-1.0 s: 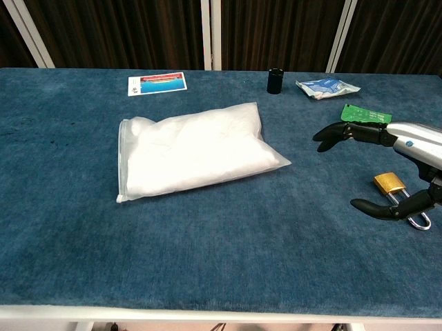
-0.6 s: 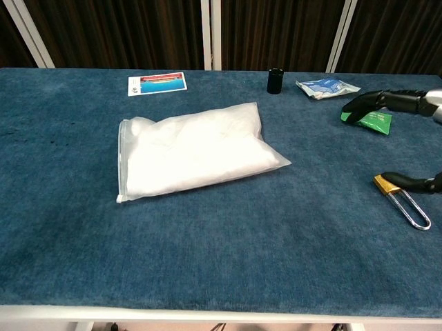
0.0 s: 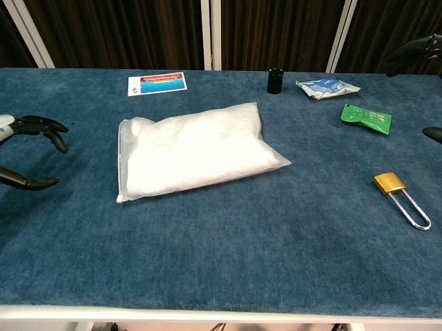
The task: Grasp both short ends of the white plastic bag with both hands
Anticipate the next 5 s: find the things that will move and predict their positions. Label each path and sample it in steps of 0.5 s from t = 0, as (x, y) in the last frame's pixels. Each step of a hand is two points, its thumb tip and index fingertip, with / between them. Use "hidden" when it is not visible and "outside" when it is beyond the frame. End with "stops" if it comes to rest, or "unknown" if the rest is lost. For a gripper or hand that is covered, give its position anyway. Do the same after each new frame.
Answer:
translucent plastic zip bag: (195, 152) (195, 152) (198, 151) (207, 150) (215, 148) (216, 148) (209, 148) (207, 148) (196, 148) stops
folded white cloth: (195, 152) (195, 152) (197, 152) (207, 150) (215, 149) (215, 148) (209, 148) (207, 148) (196, 149) stops
left robot hand: (59, 181)/(66, 152) (108, 174)/(113, 149) (129, 179)/(134, 148) (141, 176)/(147, 149) (151, 176)/(156, 152) (153, 174)/(157, 155) (149, 168)/(152, 158) (141, 162)/(143, 152) (129, 159)/(132, 148) stops
right robot hand: (423, 130)/(387, 76) (432, 127)/(399, 72) (436, 128)/(403, 72) (430, 135)/(400, 83) (386, 159)/(360, 129) (306, 152)/(285, 141) (281, 160)/(260, 146) (300, 158)/(279, 133) (319, 159)/(305, 114) (287, 168)/(280, 146) (282, 161)/(277, 150)

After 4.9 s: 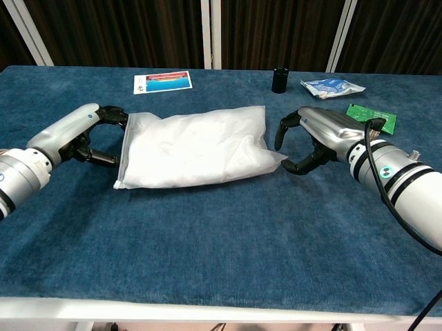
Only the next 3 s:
translucent plastic zip bag: (195, 148) (194, 148) (192, 146) (218, 141) (287, 129) (336, 142) (333, 148)
folded white cloth: (195, 149) (194, 148) (191, 147) (169, 152) (132, 161) stops
left robot hand: (129, 159)/(132, 149) (128, 159)/(131, 149) (125, 156)/(127, 146) (97, 149)/(97, 143) (51, 141)/(50, 139) (45, 149)/(46, 146) outside
right robot hand: (282, 161)/(277, 149) (278, 157)/(276, 152) (277, 152)/(276, 147) (310, 135)/(309, 130) (381, 112)/(380, 106) (439, 137)/(430, 127) outside

